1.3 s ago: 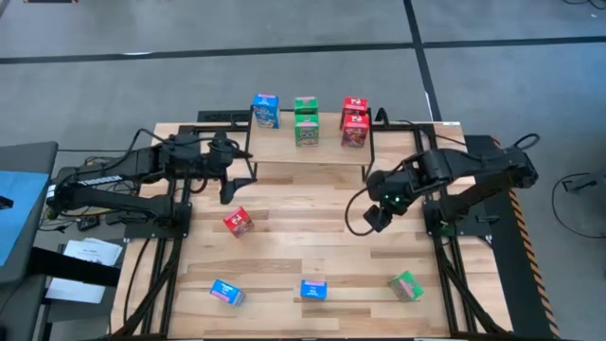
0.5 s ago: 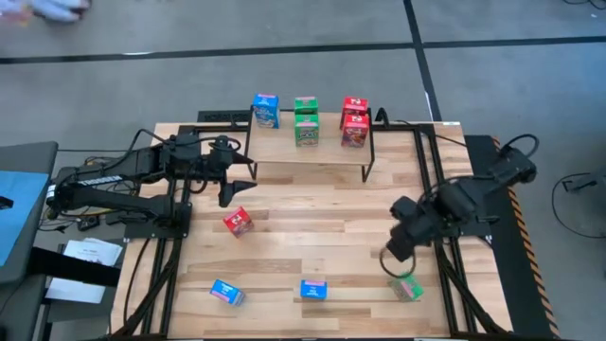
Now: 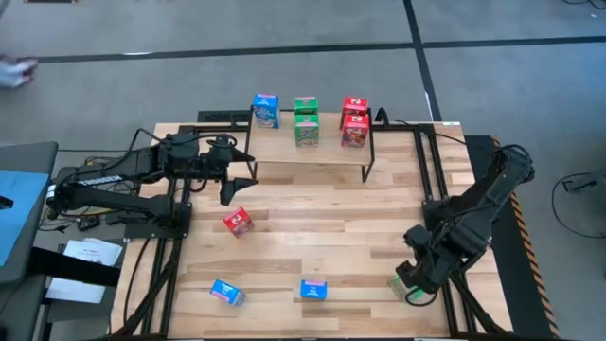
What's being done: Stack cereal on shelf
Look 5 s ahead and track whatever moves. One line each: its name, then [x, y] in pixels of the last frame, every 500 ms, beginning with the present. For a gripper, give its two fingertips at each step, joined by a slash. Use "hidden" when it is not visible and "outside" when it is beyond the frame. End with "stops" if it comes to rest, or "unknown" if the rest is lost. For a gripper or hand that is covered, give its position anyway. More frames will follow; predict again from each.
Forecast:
green cereal box: [406, 287] hidden hidden hidden hidden [365, 246] [352, 224] [332, 192] [324, 181] stops
robot's left gripper: [255, 159]/[259, 180] [255, 159]/[259, 180] [255, 158]/[259, 179] [255, 158]/[259, 179] [252, 150]/[259, 170] [252, 151]/[259, 171] [252, 150]/[259, 169] [252, 137]/[261, 155] [270, 148]/[276, 166] [297, 168]/[296, 188] [311, 174]/[309, 194]
robot's right gripper: [408, 275]/[430, 262] [403, 286]/[424, 275] [401, 295]/[421, 282] [401, 293]/[413, 283] [398, 289]/[408, 281] [383, 267]/[390, 256] [359, 229]/[364, 218] [340, 194]/[344, 184] [335, 182]/[336, 170] [335, 186]/[335, 173] [334, 187]/[334, 174]

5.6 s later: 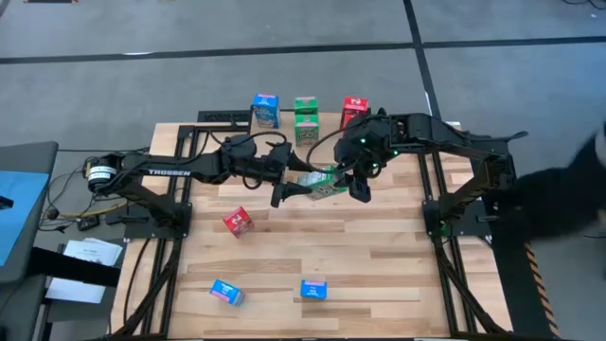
green cereal box: [322, 183] [320, 189] [318, 190] [316, 190] [316, 190] [316, 190] [314, 181] [306, 164] [299, 157] [306, 155] [313, 151]
robot's left gripper: [315, 170]/[312, 189] [315, 175]/[312, 195] [314, 178]/[311, 198] [313, 185]/[310, 198] [313, 186]/[311, 197] [313, 186]/[311, 197] [309, 175]/[308, 186] [301, 159]/[302, 170] [295, 158]/[296, 169] [302, 153]/[304, 163] [308, 148]/[311, 158]
robot's right gripper: [334, 187]/[334, 175] [331, 192]/[331, 180] [330, 195]/[330, 182] [328, 194]/[328, 181] [327, 194]/[328, 181] [329, 197]/[330, 179] [343, 187]/[342, 169] [366, 190]/[366, 169] [366, 199]/[369, 177] stops

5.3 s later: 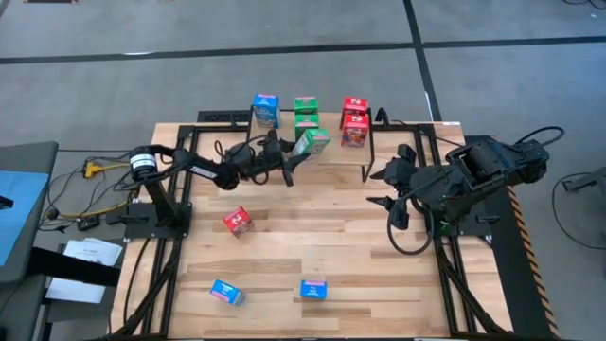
robot's left gripper: [306, 144]/[310, 153] [305, 143]/[309, 152] [306, 144]/[309, 153] [307, 147]/[309, 156] [305, 144]/[309, 153] [305, 144]/[309, 154] [307, 146]/[311, 158] [310, 144]/[316, 158] [303, 140]/[311, 154] [296, 144]/[305, 158] [286, 142]/[296, 156]

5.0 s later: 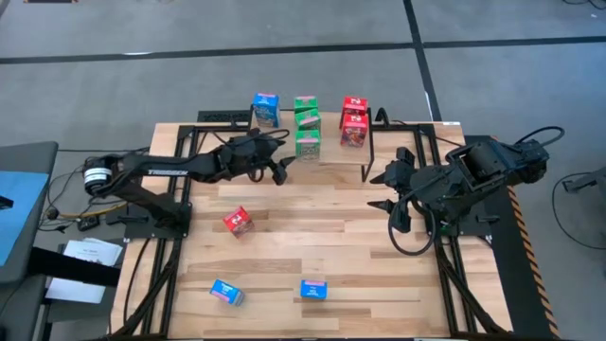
robot's left gripper: [286, 142]/[296, 156] [271, 144]/[281, 159] [266, 160]/[270, 177] [256, 176]/[257, 193] [237, 182]/[245, 196] [238, 190]/[247, 204] [241, 197]/[249, 212] [242, 199]/[250, 213] [239, 203]/[248, 217] [232, 205]/[243, 219] [230, 206]/[241, 220]
robot's right gripper: [368, 205]/[371, 182] [366, 208]/[369, 186] [354, 229]/[355, 206] [356, 237]/[356, 214] stops

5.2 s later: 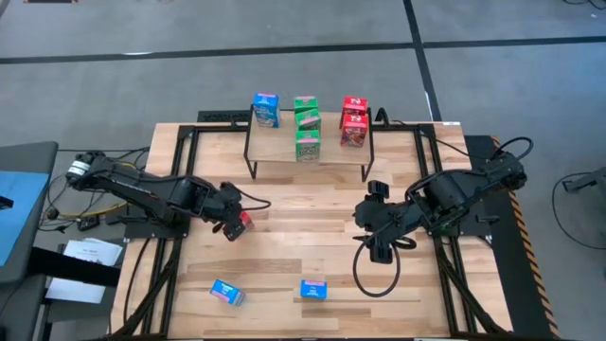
red cereal box: [239, 222] [239, 222] hidden hidden [254, 223] [273, 218] [298, 215] [311, 211] [313, 200] stops
robot's left gripper: [230, 207]/[240, 221] [232, 212]/[242, 226] [235, 215]/[243, 228] [238, 218]/[243, 227] [248, 218]/[251, 228] [267, 211]/[268, 221] [288, 207]/[287, 220] [299, 203]/[298, 216] [303, 193]/[303, 205] stops
robot's right gripper: [354, 239]/[354, 216] [354, 239]/[355, 216] [354, 239]/[355, 216] [354, 238]/[354, 215] [356, 243]/[354, 220] [353, 239]/[353, 217] [347, 239]/[346, 217] [330, 224]/[330, 201] [326, 213]/[327, 190] stops

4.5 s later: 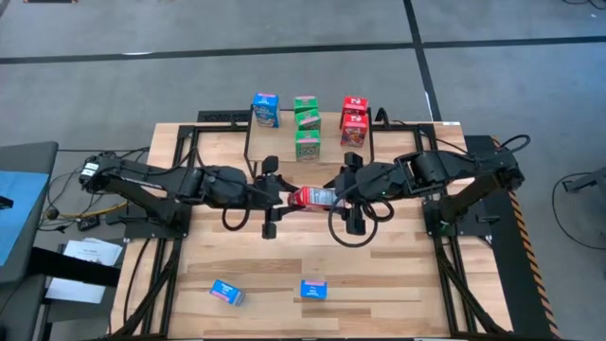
red cereal box: [312, 199] [313, 198] [313, 198] [313, 197] [313, 198] [320, 196] [340, 183] [359, 171] [360, 165] [354, 160] [348, 156]
robot's left gripper: [305, 192]/[305, 205] [306, 191]/[306, 205] [306, 191]/[306, 204] [306, 190]/[307, 204] [307, 189]/[307, 206] [299, 177]/[301, 201] [293, 176]/[294, 201] stops
robot's right gripper: [324, 210]/[325, 187] [324, 210]/[325, 187] [324, 206]/[325, 191] [324, 207]/[325, 191] [325, 207]/[325, 191] [328, 207]/[329, 191] [349, 192]/[351, 176] [366, 178]/[371, 164] [363, 172]/[370, 161] [356, 168]/[364, 158] [348, 162]/[357, 153]

